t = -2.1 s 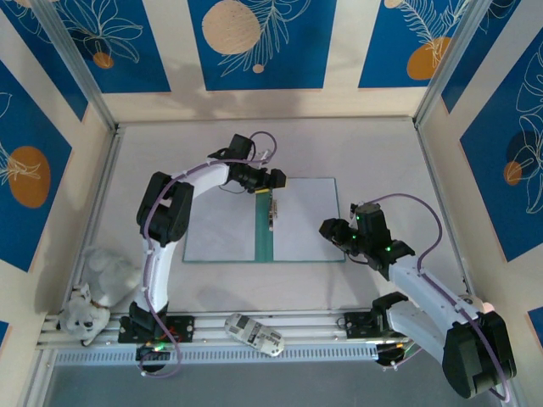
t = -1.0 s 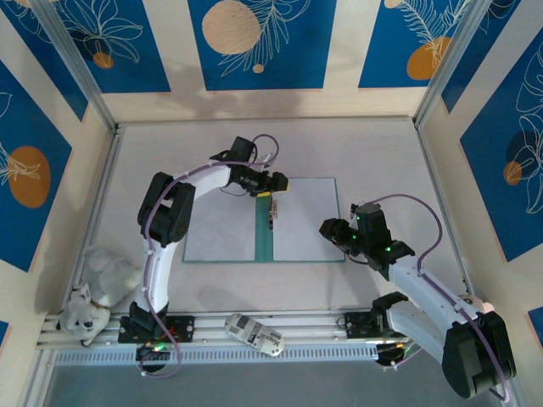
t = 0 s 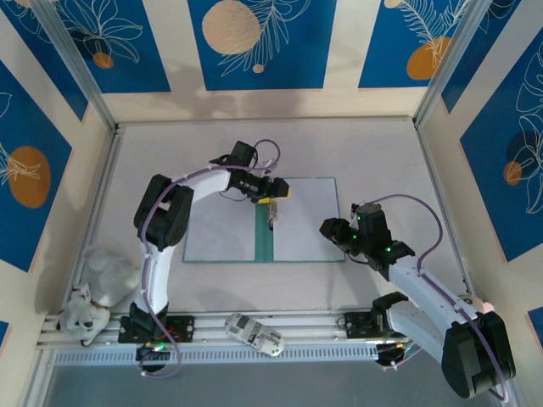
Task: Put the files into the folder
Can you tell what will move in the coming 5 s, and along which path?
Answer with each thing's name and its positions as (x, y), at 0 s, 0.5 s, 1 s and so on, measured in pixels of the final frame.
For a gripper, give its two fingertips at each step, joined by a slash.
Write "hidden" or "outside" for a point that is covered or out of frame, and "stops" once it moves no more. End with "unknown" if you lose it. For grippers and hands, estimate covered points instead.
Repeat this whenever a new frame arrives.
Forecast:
robot's left gripper: (276, 200)/(290, 197) (276, 205)/(291, 202) (277, 207)/(292, 205) (242, 192)/(262, 188) (213, 226)/(237, 220) (209, 234)/(233, 229) (208, 238)/(232, 233) stops
robot's right gripper: (322, 227)/(331, 233) (322, 227)/(331, 234) (323, 228)/(332, 235) (323, 228)/(332, 235) (299, 201)/(310, 207) (273, 196)/(285, 201) (264, 202)/(277, 205) (265, 209)/(274, 210) (265, 212)/(273, 213) (266, 214)/(271, 215) (268, 216)/(272, 217)

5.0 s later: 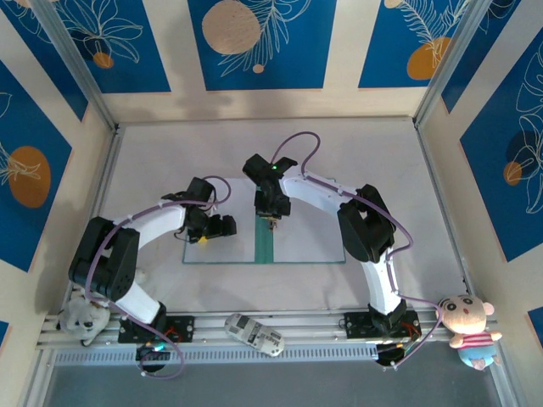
robot's right gripper: (268, 216)/(272, 217) (270, 217)/(271, 217) (271, 222)/(272, 222) (272, 224)/(272, 224) (273, 227)/(273, 227) stops

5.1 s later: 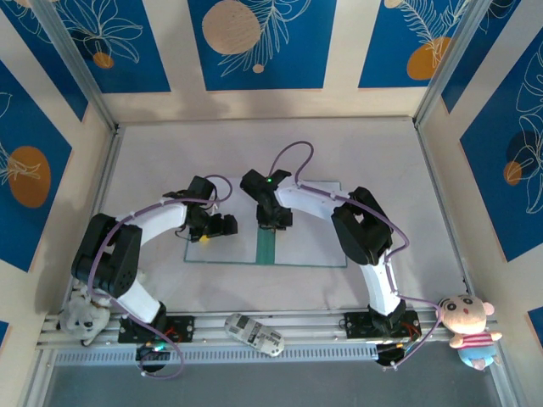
green folder with metal clip: (266, 222) (266, 222) (266, 222) (266, 222) (266, 222) (266, 222) (271, 220) (277, 217) (284, 213) (290, 210) (292, 208)
white paper sheet: (309, 224) (309, 224) (309, 224) (309, 224) (309, 224) (309, 224) (313, 222) (319, 219) (326, 216) (331, 212) (334, 211)
robot's left gripper: (209, 238)/(233, 233) (207, 239)/(231, 234) (188, 223)/(217, 217) (177, 256)/(204, 246) (180, 263)/(203, 251) (184, 263)/(201, 254) (185, 256)/(196, 248) (192, 246)/(197, 242) (201, 244)/(205, 240) (207, 237)/(210, 233) (210, 234)/(212, 231)
robot's right gripper: (273, 227)/(279, 227) (274, 220)/(283, 220) (287, 227)/(297, 228) (316, 237)/(326, 241) (320, 243)/(329, 247) (318, 242)/(327, 246) (317, 242)/(326, 246) (319, 243)/(328, 247) (321, 242)/(329, 246) (320, 242)/(329, 246) (293, 229)/(302, 232)

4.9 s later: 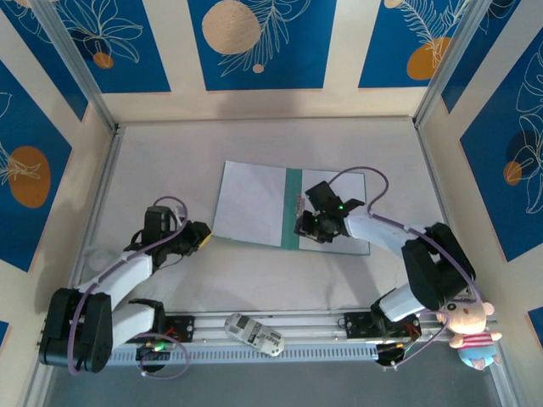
green folder with metal clip: (292, 209) (294, 207) (294, 207) (294, 207) (294, 207) (294, 208) (294, 209) (292, 208) (240, 186) (238, 192) (249, 199)
white paper sheet: (333, 211) (336, 211) (335, 212) (334, 213) (334, 213) (334, 214) (333, 216) (331, 219) (267, 198) (255, 203) (255, 206)
robot's left gripper: (209, 235)/(211, 231) (211, 233)/(214, 230) (214, 233)/(216, 229) (206, 231)/(215, 222) (207, 235)/(214, 229) (210, 232)/(215, 227) (213, 226)/(216, 223) (212, 214)/(212, 214) (185, 187)/(185, 187) (192, 194)/(192, 194) (224, 203)/(224, 203)
robot's right gripper: (299, 231)/(308, 234) (287, 230)/(296, 233) (283, 230)/(292, 233) (283, 230)/(292, 233) (283, 230)/(292, 233) (283, 231)/(291, 233) (282, 232)/(290, 234) (274, 214)/(285, 217) (302, 201)/(313, 207) (321, 210)/(331, 217) (325, 212)/(334, 220)

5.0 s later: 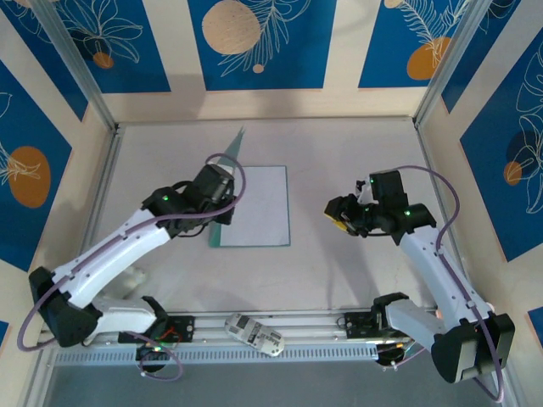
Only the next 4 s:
green folder with metal clip: (249, 199) (247, 202) (248, 205) (250, 207) stops
robot's left gripper: (224, 203)/(224, 203) (261, 220)/(261, 220) (281, 231)/(281, 231) (283, 232)/(291, 234) (271, 216)/(288, 222) (186, 188)/(219, 193) (140, 208)/(171, 204) (154, 200)/(183, 199) (156, 196)/(186, 195)
robot's right gripper: (325, 212)/(334, 220) (328, 218)/(337, 226) (331, 221)/(339, 229) (333, 223)/(341, 232) (334, 224)/(342, 232) (346, 205)/(366, 215) (354, 205)/(383, 211) (345, 191)/(372, 192) (342, 190)/(369, 190)

